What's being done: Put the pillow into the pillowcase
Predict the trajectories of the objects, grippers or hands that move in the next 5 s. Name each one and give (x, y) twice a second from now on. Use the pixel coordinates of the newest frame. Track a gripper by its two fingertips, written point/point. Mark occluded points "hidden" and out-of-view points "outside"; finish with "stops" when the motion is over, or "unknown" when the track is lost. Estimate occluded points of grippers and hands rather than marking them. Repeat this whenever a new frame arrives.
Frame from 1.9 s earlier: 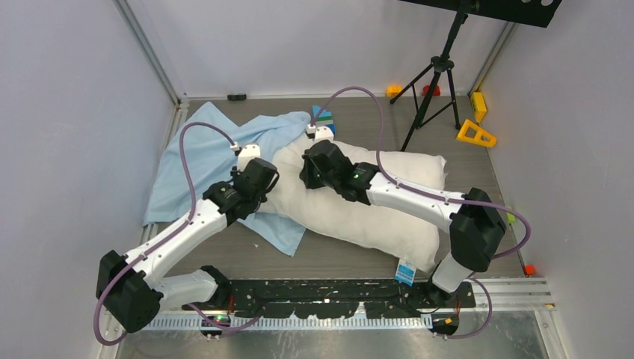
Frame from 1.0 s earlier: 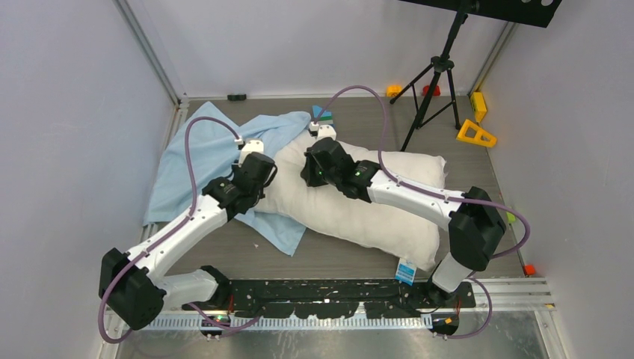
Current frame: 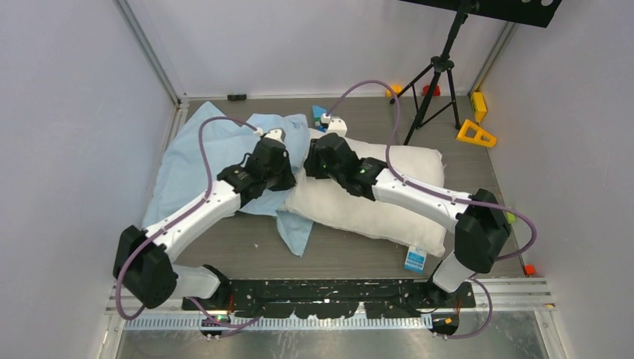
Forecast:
white pillow: (369, 189) (371, 187) (364, 185) (345, 205) (340, 204) (339, 198) (339, 198) (338, 196) (337, 192) (339, 187) (341, 182)
blue and green pillowcase: (230, 169) (234, 168) (239, 162) (242, 171) (245, 165) (248, 156) (248, 156) (250, 165) (252, 171) (256, 165) (260, 159)
robot's left gripper: (295, 181)/(295, 181) (299, 178)/(299, 178) (305, 169)/(306, 169) (321, 134)/(322, 134) (302, 145)/(329, 146) (273, 182)/(302, 184) (280, 170)/(286, 170) (360, 141)/(361, 141) (350, 141)/(350, 141) (318, 139)/(343, 138) (307, 164)/(333, 170)
robot's right gripper: (305, 165)/(314, 165) (319, 203)/(342, 189) (332, 179)/(332, 179) (325, 155)/(325, 155) (325, 152)/(325, 153) (325, 152)/(325, 152) (325, 152)/(326, 152) (323, 148)/(323, 148) (332, 134)/(350, 139) (374, 123)/(399, 129) (380, 190)/(405, 198)

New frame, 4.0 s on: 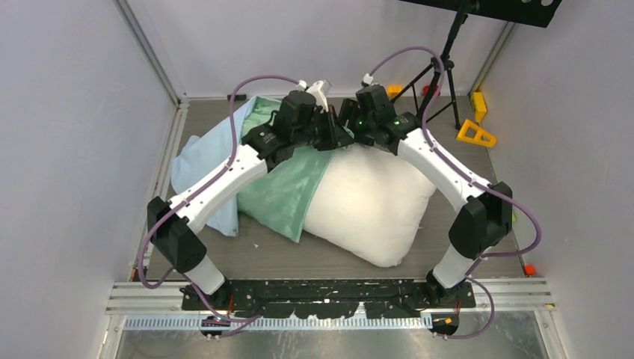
white pillow: (337, 191) (339, 187) (341, 182) (342, 178) (338, 178) (335, 178) (335, 178) (334, 172) (332, 164) (334, 160) (336, 156)
blue and green pillowcase: (252, 171) (256, 165) (260, 159) (264, 155) (269, 159) (272, 162) (272, 162) (277, 152) (283, 140) (285, 134) (286, 126)
robot's left gripper: (350, 140)/(351, 139) (316, 141)/(342, 140) (305, 163)/(332, 170) (347, 153)/(348, 153) (343, 155)/(344, 155) (344, 163)/(345, 163) (345, 162)/(347, 162) (337, 91)/(359, 90) (283, 168)/(296, 168) (266, 182)/(283, 179) (269, 162)/(283, 159)
robot's right gripper: (333, 133)/(352, 137) (375, 126)/(400, 132) (380, 190)/(405, 198) (384, 185)/(384, 185) (373, 176)/(375, 177) (341, 191)/(369, 184) (341, 192)/(342, 192) (337, 146)/(338, 146) (354, 149)/(354, 149) (361, 139)/(361, 139) (365, 136)/(365, 136)

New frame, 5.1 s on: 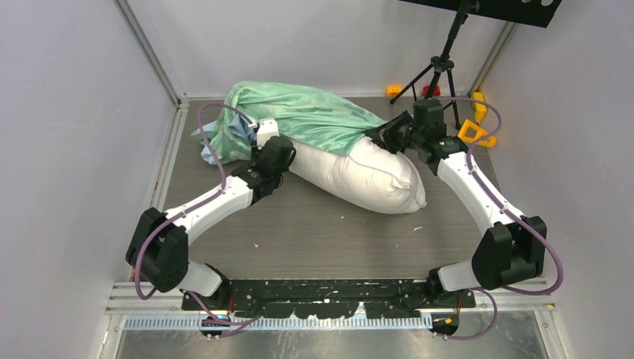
white pillow: (336, 155) (336, 154) (336, 154) (337, 154) (338, 162) (340, 171) (338, 175) (334, 178) stops
blue and green pillowcase: (285, 124) (285, 123) (285, 123) (285, 122) (279, 134) (272, 147) (268, 154) (265, 160) (263, 166) (259, 166) (255, 164)
robot's left gripper: (266, 159)/(278, 156) (263, 150)/(273, 149) (267, 149)/(278, 148) (273, 153)/(281, 151) (299, 151)/(300, 151) (318, 156)/(319, 156) (312, 140)/(313, 140) (319, 135)/(319, 135) (328, 130)/(329, 130) (306, 165)/(323, 169) (289, 188)/(303, 191)
robot's right gripper: (365, 135)/(365, 135) (366, 135)/(366, 135) (367, 134)/(367, 135) (367, 134)/(367, 135) (370, 133)/(371, 133) (363, 140)/(365, 142) (388, 96)/(413, 108) (387, 161)/(413, 167) (367, 158)/(367, 158) (368, 173)/(380, 177) (379, 172)/(395, 178)

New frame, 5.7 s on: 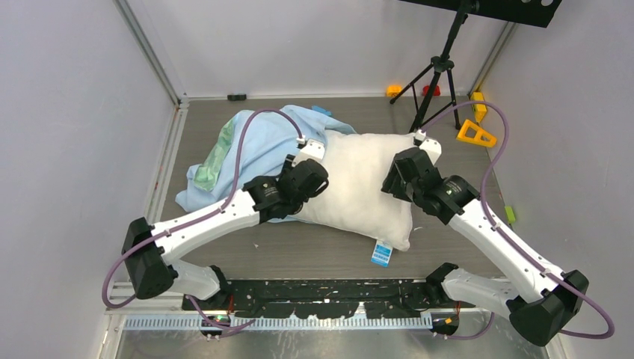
white pillow: (331, 181) (330, 179) (329, 177) (328, 177) (326, 179) (325, 177) (321, 172) (314, 170) (313, 170) (305, 186) (303, 198)
blue and green pillowcase: (255, 164) (257, 164) (260, 164) (260, 165) (258, 165) (259, 164) (258, 162) (254, 160) (252, 160) (239, 175) (228, 186)
robot's left gripper: (290, 178)/(302, 182) (287, 175)/(290, 176) (319, 178)/(320, 178) (324, 190)/(325, 190) (321, 190)/(322, 190) (317, 185)/(320, 185) (294, 180)/(311, 182) (263, 207)/(284, 207) (279, 195)/(280, 195) (320, 165)/(321, 166) (317, 162)/(318, 162)
robot's right gripper: (385, 183)/(402, 188) (387, 187)/(412, 194) (382, 205)/(390, 206) (374, 200)/(375, 200) (356, 199)/(384, 196) (351, 206)/(352, 206) (342, 185)/(342, 185) (335, 180)/(335, 180) (336, 179)/(336, 179) (332, 188)/(332, 188) (331, 179)/(356, 176)

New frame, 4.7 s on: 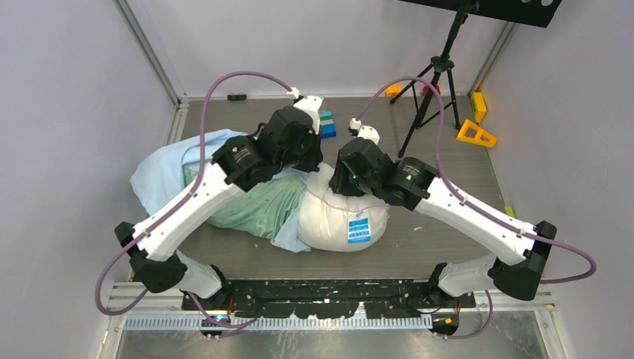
white pillow: (299, 201) (307, 195) (309, 187) (308, 181) (306, 175) (305, 173) (312, 181) (316, 179) (317, 171) (316, 167) (314, 165)
blue and green pillowcase: (227, 189) (229, 183) (237, 178) (242, 170) (246, 161) (256, 161) (264, 172) (267, 171) (269, 163) (269, 158) (269, 155)
robot's left gripper: (321, 156)/(322, 156) (314, 153)/(315, 153) (326, 136)/(327, 136) (321, 133)/(349, 137) (299, 179)/(327, 187) (328, 171)/(329, 171) (367, 151)/(368, 151) (342, 132)/(343, 132) (345, 130)/(371, 136) (318, 190)/(348, 202) (331, 191)/(332, 191)
robot's right gripper: (329, 185)/(338, 185) (348, 167)/(377, 159) (362, 177)/(373, 174) (366, 155)/(367, 155) (363, 155)/(364, 155) (363, 157)/(364, 157) (367, 157)/(372, 159) (391, 154)/(416, 165) (368, 194)/(390, 202) (372, 190)/(372, 190) (373, 192)/(373, 192)

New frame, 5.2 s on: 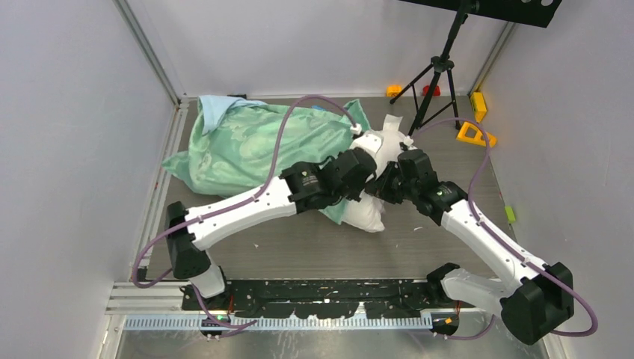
white pillow: (313, 165) (314, 159) (317, 156) (319, 154) (319, 166) (330, 165) (335, 163) (335, 163) (337, 162) (317, 208) (317, 205)
blue and green pillowcase: (268, 154) (271, 146) (272, 142) (273, 139) (280, 131) (296, 128) (312, 130) (313, 130) (308, 126) (274, 195) (266, 200)
robot's left gripper: (357, 183)/(358, 183) (351, 144)/(352, 144) (351, 128)/(352, 128) (352, 121)/(353, 121) (369, 119)/(370, 119) (379, 145)/(404, 156) (293, 149)/(320, 155) (289, 158)/(313, 159) (337, 161)/(338, 162) (319, 155)/(320, 155) (317, 142)/(318, 142)
robot's right gripper: (367, 191)/(367, 191) (354, 185)/(372, 189) (346, 191)/(375, 181) (354, 189)/(372, 180) (351, 155)/(352, 155) (370, 164)/(370, 164) (374, 157)/(374, 157) (372, 158)/(372, 158) (367, 156)/(368, 156) (350, 174)/(352, 174) (369, 149)/(392, 158)

